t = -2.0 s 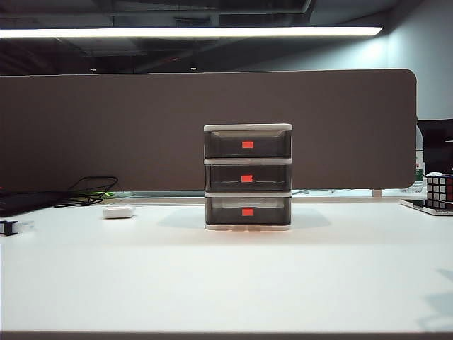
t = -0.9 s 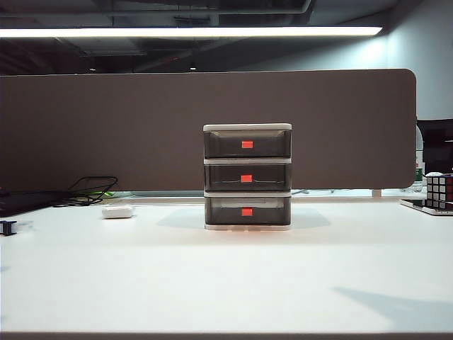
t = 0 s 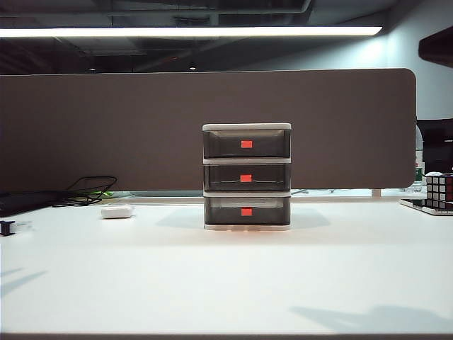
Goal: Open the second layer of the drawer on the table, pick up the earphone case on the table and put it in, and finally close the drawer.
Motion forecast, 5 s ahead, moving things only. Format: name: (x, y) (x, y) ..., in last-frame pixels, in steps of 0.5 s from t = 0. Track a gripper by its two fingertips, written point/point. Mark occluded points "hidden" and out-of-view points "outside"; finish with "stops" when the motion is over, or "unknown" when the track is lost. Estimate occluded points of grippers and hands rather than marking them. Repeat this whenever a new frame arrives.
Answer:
robot's left gripper: outside outside outside (5, 88)/(42, 73) (48, 115)/(83, 107) (63, 156)/(98, 153) (83, 189)/(115, 186) (97, 209)/(127, 207) (101, 204)/(130, 199) (140, 192)/(162, 174) (177, 166)/(173, 127)
robot's right gripper: (418, 56)/(418, 56) (397, 64)/(397, 64) (397, 67)/(397, 67) (400, 54)/(400, 54) (346, 28)/(346, 28) (251, 26)/(251, 26) (260, 57)/(260, 57) (258, 91)/(258, 91) (251, 97)/(251, 97) (252, 105)/(252, 105) (253, 109)/(253, 109)

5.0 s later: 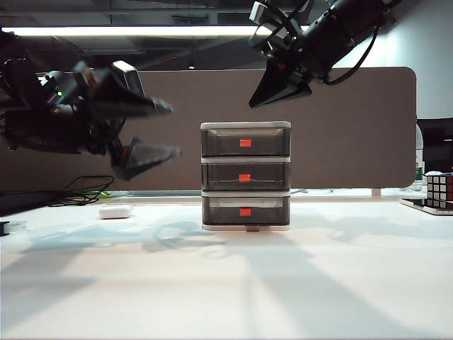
robot's left gripper: (178, 159)/(170, 118) (206, 186)/(214, 163) (203, 166)/(221, 156) (216, 142)/(243, 140) (217, 159)/(245, 156) (235, 173)/(264, 170) (225, 174)/(256, 172) (236, 178)/(260, 177) (233, 182)/(252, 181) (238, 182)/(258, 181) (240, 180)/(252, 179)
robot's right gripper: (253, 108)/(253, 108) (252, 103)/(252, 103) (252, 103)/(252, 103) (257, 104)/(257, 104) (253, 127)/(253, 127) stops

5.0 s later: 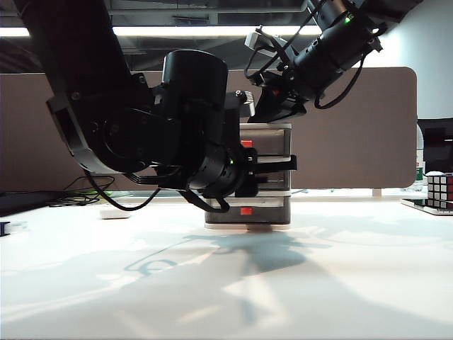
translucent middle drawer with red handle: (246, 178) (246, 178) (246, 178) (246, 178) (246, 178) (246, 178) (247, 178) (249, 178) (255, 178) (269, 180) (277, 181)
white three-tier drawer cabinet: (246, 177) (246, 177) (246, 177) (246, 177) (246, 177) (246, 177) (247, 177) (249, 176) (253, 177) (260, 177) (259, 177)
robot's left gripper: (242, 180)/(250, 180) (255, 181)/(258, 182) (231, 184)/(274, 186) (222, 173)/(260, 172) (230, 172)/(253, 171) (238, 175)/(254, 174) (241, 178)/(258, 177) (246, 177)/(253, 176) (257, 176)/(261, 176) (279, 184)/(283, 184) (296, 191)/(302, 192)

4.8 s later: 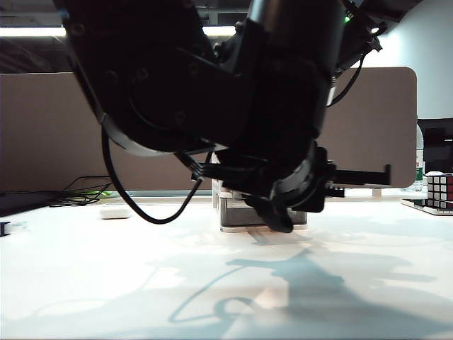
robot's left gripper: (292, 188)/(296, 188) (236, 190)/(308, 211) (120, 128)/(186, 134) (48, 93)/(99, 84) (50, 104)/(91, 95) (65, 123)/(100, 115) (91, 145)/(116, 138) (91, 177)/(114, 172) (97, 191)/(119, 187) (96, 213)/(120, 210) (100, 208)/(124, 207)
robot's right gripper: (251, 129)/(251, 129) (251, 129)/(251, 129) (251, 130)/(251, 130) (245, 132)/(245, 132) (235, 128)/(235, 128) (244, 53)/(244, 53) (277, 91)/(277, 91) (281, 99)/(281, 99) (278, 129)/(278, 129) (268, 130)/(268, 130) (250, 127)/(250, 127)

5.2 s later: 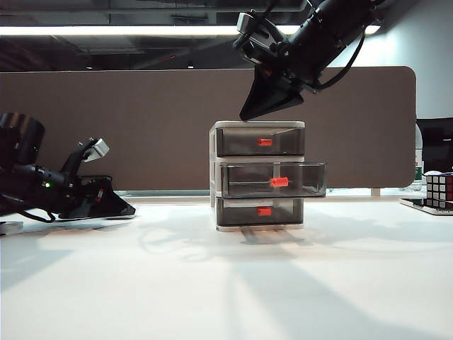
white earphone case: (115, 212) hidden hidden hidden hidden hidden hidden hidden hidden (110, 163) (144, 151)
robot's left gripper: (110, 213)/(133, 212) (117, 213)/(139, 214) (117, 214)/(140, 214) (117, 213)/(140, 214) (122, 212)/(145, 213) (127, 212)/(151, 215) (126, 214)/(144, 217) (122, 214)/(139, 217) (120, 199)/(136, 200) (119, 168)/(133, 165) (126, 157)/(140, 151)
robot's right gripper: (244, 118)/(244, 118) (234, 123)/(234, 123) (252, 85)/(252, 85) (255, 132)/(255, 132) (243, 140)/(243, 140) (244, 142)/(244, 142) (245, 144)/(245, 144) (245, 144)/(245, 144) (245, 146)/(245, 146) (246, 129)/(246, 129) (247, 111)/(247, 111)

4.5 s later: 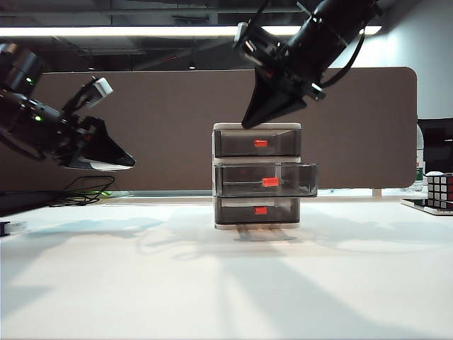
white earphone case: (110, 163) (146, 150) (184, 137) (222, 123) (237, 132) (246, 142) (243, 145) (244, 163) (245, 183) stops
robot's left gripper: (118, 168)/(132, 164) (129, 155)/(144, 149) (187, 139)/(205, 130) (227, 124)/(250, 117) (245, 134)/(272, 129) (245, 143)/(273, 141) (244, 143)/(272, 141) (239, 146)/(278, 144) (225, 105)/(254, 99) (249, 140)/(252, 139) (253, 174)/(256, 174)
robot's right gripper: (246, 127)/(246, 127) (247, 111)/(247, 111) (249, 107)/(249, 107) (247, 106)/(247, 106) (247, 104)/(247, 104) (254, 94)/(254, 94) (259, 124)/(259, 124) stops

